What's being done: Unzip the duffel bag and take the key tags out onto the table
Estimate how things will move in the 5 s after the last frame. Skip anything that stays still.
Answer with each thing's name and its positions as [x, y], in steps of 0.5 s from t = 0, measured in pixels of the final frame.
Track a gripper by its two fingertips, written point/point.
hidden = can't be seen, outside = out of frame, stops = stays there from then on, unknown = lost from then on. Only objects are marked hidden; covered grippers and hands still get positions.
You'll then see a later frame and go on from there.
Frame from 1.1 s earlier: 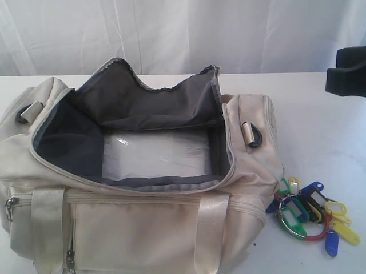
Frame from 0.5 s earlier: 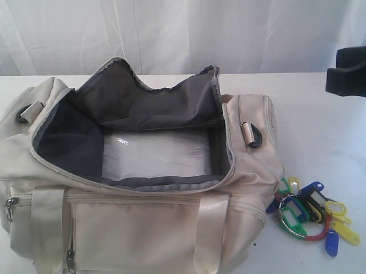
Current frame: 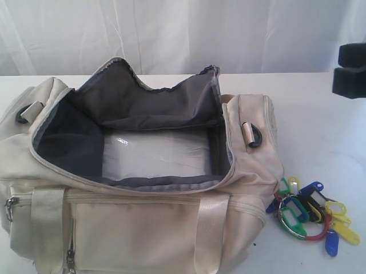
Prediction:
robot's right gripper: [344, 56]/[344, 56] outside outside outside outside stops

